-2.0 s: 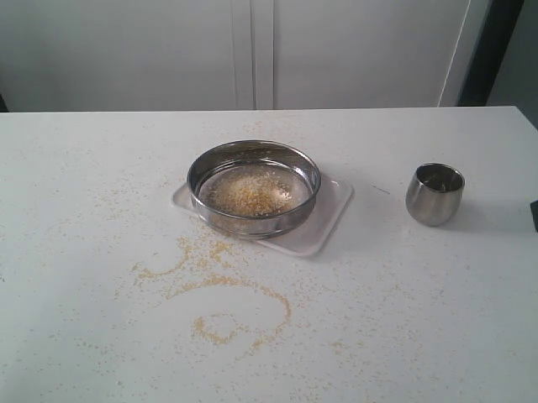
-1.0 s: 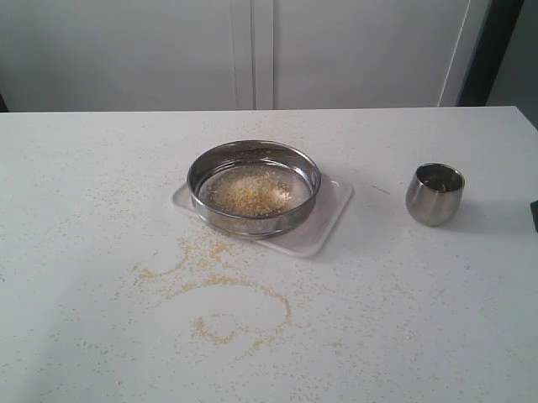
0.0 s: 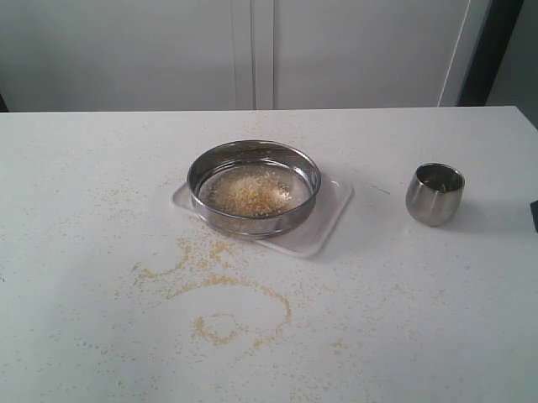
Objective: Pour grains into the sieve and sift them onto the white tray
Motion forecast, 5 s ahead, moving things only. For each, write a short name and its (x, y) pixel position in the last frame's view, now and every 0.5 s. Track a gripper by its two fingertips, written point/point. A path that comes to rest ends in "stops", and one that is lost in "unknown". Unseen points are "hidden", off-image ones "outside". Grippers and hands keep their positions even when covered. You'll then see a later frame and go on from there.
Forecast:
round metal sieve: (254, 189) (254, 189) (254, 189) (254, 189) (254, 189) (254, 189) (254, 189) (253, 191) (251, 195) (251, 183) (254, 170)
robot's left gripper: outside (101, 165)/(104, 165) (160, 149)/(162, 149) (191, 154)/(194, 154) (196, 154)/(199, 154) (187, 164)/(211, 163) (188, 183)/(212, 182) (193, 183)/(210, 183) (203, 181)/(211, 180) (190, 164)/(198, 162) (197, 165)/(206, 164)

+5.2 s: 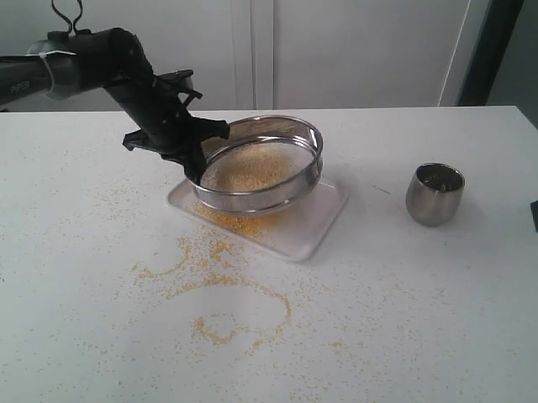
round metal sieve: (256, 165) (253, 170) (250, 175) (256, 180) (264, 173) (264, 172) (248, 163) (260, 168) (274, 175) (263, 168) (281, 169)
robot's left gripper: (204, 164)/(211, 163) (184, 174)/(192, 174) (203, 166)/(210, 166) (210, 164)/(217, 164) (205, 156)/(212, 157) (196, 150)/(203, 149) (204, 151)/(210, 151) (200, 155)/(207, 155) (203, 149)/(210, 148) (221, 153)/(228, 154) (221, 142)/(228, 142)

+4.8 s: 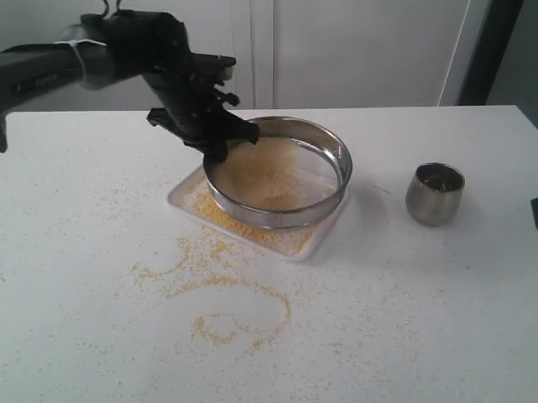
round metal sieve: (277, 173) (286, 164) (276, 175) (266, 164) (257, 152) (249, 143) (248, 143) (265, 153) (262, 150) (259, 156) (247, 145)
robot's left gripper: (214, 150)/(221, 150) (239, 155)/(245, 154) (209, 149)/(216, 149) (192, 130)/(199, 129) (210, 138)/(217, 137) (212, 146)/(219, 147) (212, 155)/(219, 155) (193, 132)/(200, 131) (213, 138)/(219, 137) (235, 159)/(242, 159) (213, 151)/(220, 151)

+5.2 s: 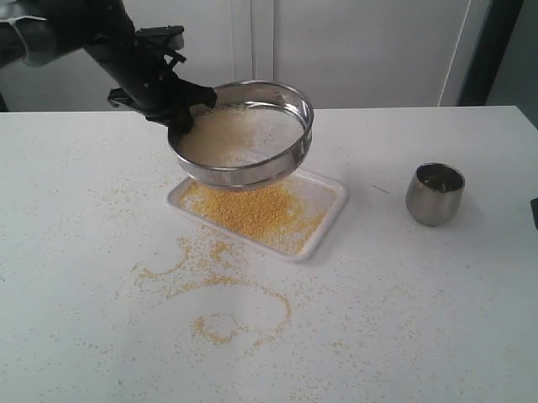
round metal sieve: (240, 135) (270, 166) (263, 176) (253, 151) (250, 139) (269, 170) (265, 177) (243, 156) (251, 162) (262, 172) (274, 179)
robot's left gripper: (199, 130)/(206, 130) (229, 153)/(235, 153) (193, 129)/(200, 129) (226, 152)/(233, 152) (193, 121)/(200, 120) (195, 134)/(202, 134) (176, 132)/(183, 133) (215, 153)/(221, 152) (220, 152)/(226, 153) (224, 158)/(231, 159) (211, 150)/(217, 150)

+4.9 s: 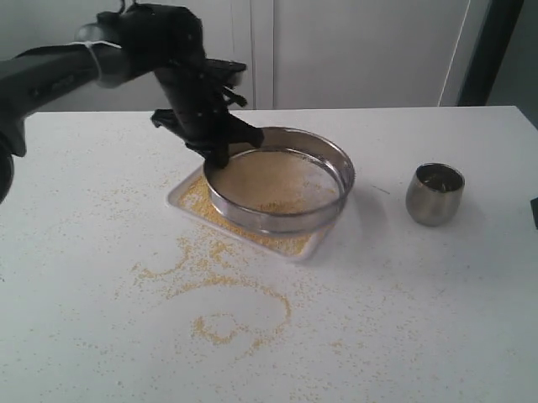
round metal sieve: (278, 181) (259, 170) (241, 157) (225, 146) (237, 152) (264, 168) (252, 171) (245, 171) (245, 169) (244, 174) (234, 178)
robot's left gripper: (211, 155)/(218, 155) (228, 160)/(234, 160) (225, 163)/(232, 164) (223, 160)/(230, 162) (231, 151)/(238, 151) (194, 146)/(201, 147) (188, 151)/(195, 152) (196, 155)/(203, 155) (203, 153)/(209, 153) (199, 157)/(205, 157) (189, 148)/(195, 149)

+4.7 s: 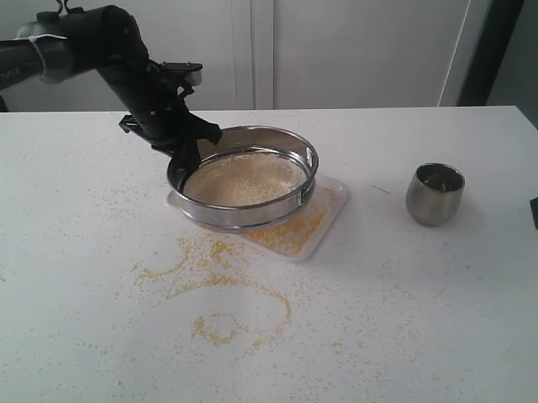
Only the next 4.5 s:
round metal sieve: (242, 178) (229, 179) (215, 191) (180, 209) (149, 236) (128, 252) (120, 258) (121, 263) stops
robot's left gripper: (196, 160)/(202, 160) (181, 155)/(188, 156) (165, 165)/(172, 165) (136, 198)/(144, 198) (87, 226)/(95, 224) (51, 252)/(59, 249) (53, 262)/(62, 259) (54, 262)/(63, 260) (42, 265)/(77, 255) (37, 266)/(81, 253)

